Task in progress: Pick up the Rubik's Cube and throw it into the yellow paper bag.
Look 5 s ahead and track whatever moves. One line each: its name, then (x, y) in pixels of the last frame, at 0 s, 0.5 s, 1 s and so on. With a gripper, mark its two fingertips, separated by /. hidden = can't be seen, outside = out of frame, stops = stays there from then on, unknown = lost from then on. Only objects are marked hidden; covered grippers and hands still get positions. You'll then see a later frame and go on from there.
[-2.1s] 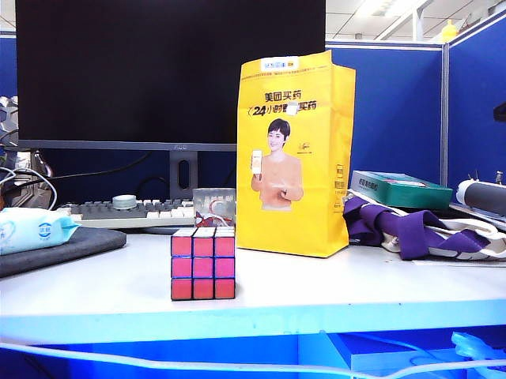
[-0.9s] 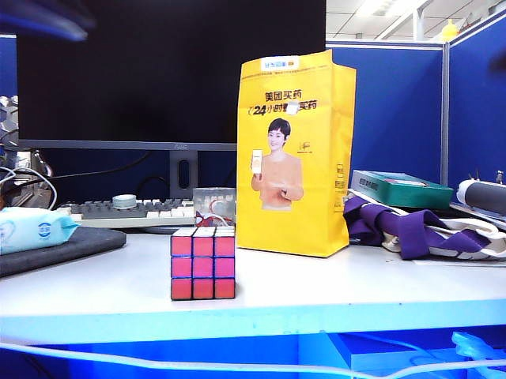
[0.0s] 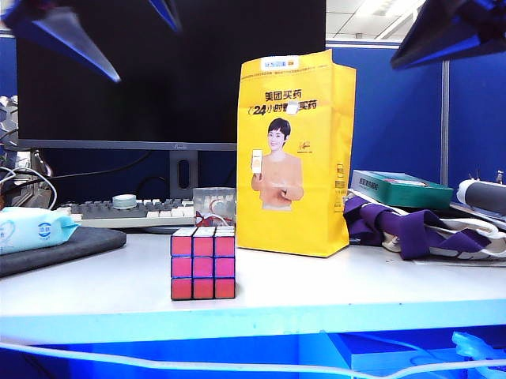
Rubik's Cube: (203, 264) (203, 264) (203, 264) (203, 264) (203, 264) (213, 263) (211, 255) (214, 125) (219, 17) (234, 3) (270, 17)
robot's left gripper: (112, 87)/(162, 38) (158, 162)/(220, 146) (181, 184)/(248, 168) (174, 236)/(247, 233) (181, 253)/(254, 251) (197, 260)/(247, 259) (197, 255)/(236, 258) (200, 124)/(232, 123) (207, 6)/outside outside (258, 21)/(277, 8)
robot's right gripper: (400, 66)/(400, 66) (411, 109)/(411, 109) (400, 122)/(400, 122) (390, 116)/(390, 116) (387, 114)/(387, 114) (390, 119)/(390, 119) (395, 127)/(395, 127) (392, 123)/(392, 123) (368, 74)/(368, 74) (357, 32)/(357, 32) outside

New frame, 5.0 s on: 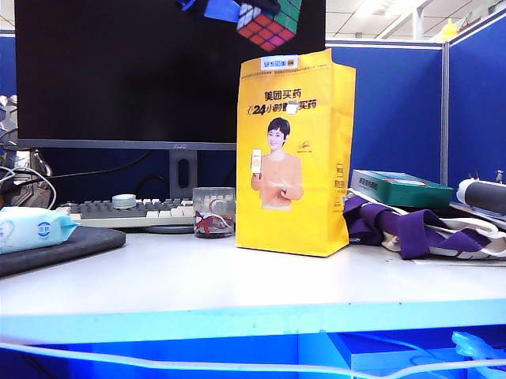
Rubik's Cube: (270, 17) (278, 8) (287, 12) (287, 27) hidden hidden hidden hidden hidden hidden hidden
robot's left gripper: (258, 20)/(276, 7) (268, 8)/outside (281, 11)/outside (280, 28)/(304, 14) (266, 30)/(298, 9) outside outside outside outside (5, 98)/(20, 92) (5, 97)/(22, 87)
robot's right gripper: outside outside outside outside outside outside outside outside outside (459, 44)/(459, 44) (459, 55)/(459, 55)

